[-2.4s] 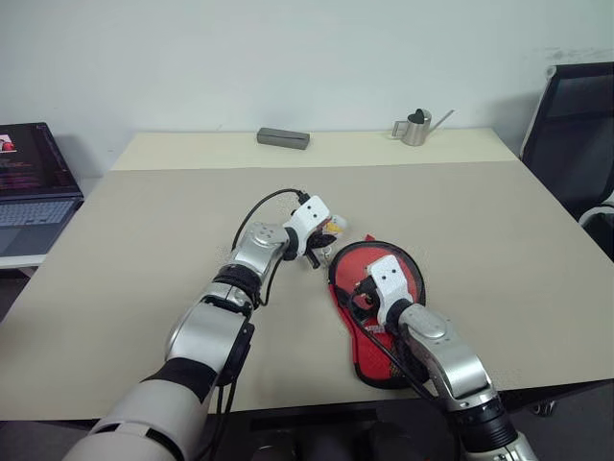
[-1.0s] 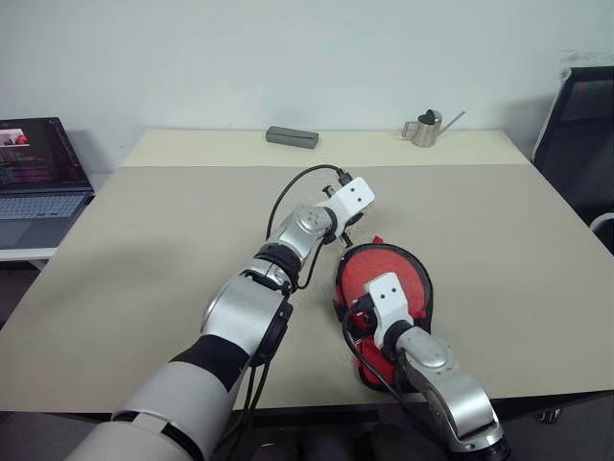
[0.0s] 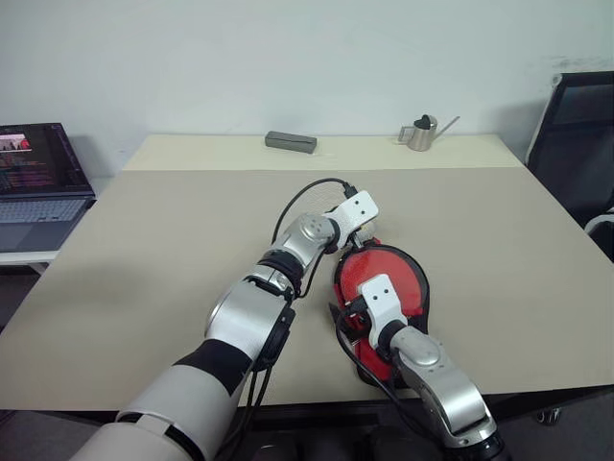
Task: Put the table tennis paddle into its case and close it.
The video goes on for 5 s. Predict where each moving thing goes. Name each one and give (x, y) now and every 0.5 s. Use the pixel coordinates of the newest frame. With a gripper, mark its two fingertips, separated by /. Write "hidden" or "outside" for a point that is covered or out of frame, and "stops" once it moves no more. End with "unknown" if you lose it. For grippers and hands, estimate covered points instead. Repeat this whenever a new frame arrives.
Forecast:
white duck zipper charm: (364, 228) (361, 228) (359, 225) (359, 224) (356, 224) (354, 224) (357, 225) (356, 225) (350, 228) stops
left gripper: (369, 235)/(358, 220) (342, 245)/(326, 224) (309, 249)/(291, 229) (312, 254)/(292, 231) (368, 268)/(349, 238) (393, 300)/(378, 265) (392, 302)/(376, 268) stops
right gripper: (328, 303)/(355, 298) (338, 293)/(366, 285) (350, 280)/(379, 269) (362, 268)/(393, 253) (393, 252)/(421, 233) (419, 211)/(449, 191) (359, 203)/(387, 190) (341, 214)/(363, 194) (338, 223)/(349, 204) (341, 223)/(351, 207) (344, 224)/(353, 210)

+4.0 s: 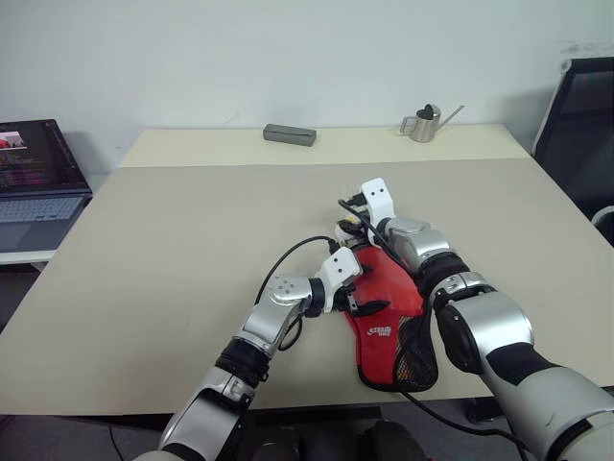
red and black paddle case: (388, 312) (387, 312) (386, 312) (386, 312) (386, 312) (386, 312) (388, 313) (390, 313) (394, 314) (402, 317) (408, 319)
white duck zipper charm: (350, 228) (349, 229) (348, 230) (347, 230) (347, 228) (356, 224) (379, 217) (406, 208) (442, 221) (485, 249) (502, 293)
left gripper: (390, 303)/(374, 269) (390, 303)/(374, 269) (390, 303)/(373, 269) (390, 303)/(373, 269) (390, 303)/(373, 269) (390, 303)/(374, 269) (392, 306)/(376, 271) (393, 307)/(378, 272) (398, 308)/(382, 274) (405, 311)/(390, 276) (410, 313)/(395, 277)
right gripper: (338, 223)/(349, 204) (341, 223)/(351, 207) (344, 224)/(353, 210) (335, 230)/(352, 214) (338, 232)/(347, 216) (350, 228)/(355, 215) (372, 219)/(380, 206) (398, 207)/(407, 197) (435, 220)/(443, 208) (476, 250)/(486, 243) (492, 291)/(503, 285)

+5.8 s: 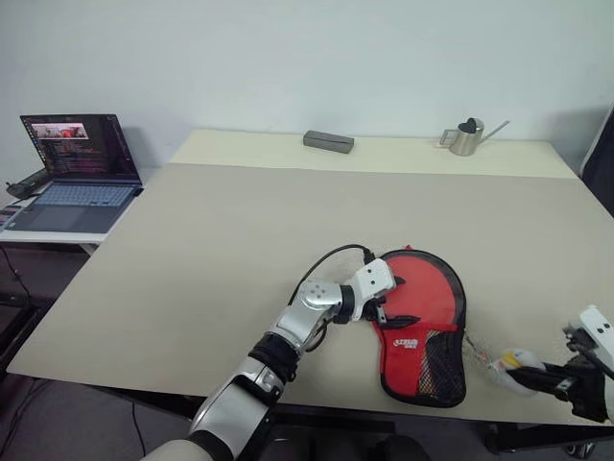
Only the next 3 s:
red and black paddle case: (419, 326) (423, 329) (424, 330) (424, 330) (424, 330) (419, 327) (408, 321)
white duck zipper charm: (518, 371) (518, 412) (515, 442) (494, 453) (463, 454) (441, 449) (431, 434)
left gripper: (420, 319)/(406, 281) (425, 322)/(410, 284) (426, 323)/(412, 285) (426, 322)/(413, 285) (426, 322)/(413, 285) (409, 309)/(395, 273) (367, 279)/(352, 243)
right gripper: (506, 371)/(518, 361) (506, 415)/(519, 401) (507, 448)/(520, 434) (503, 434)/(512, 417) (496, 389)/(502, 367) (480, 327)/(486, 305) (451, 238)/(463, 225)

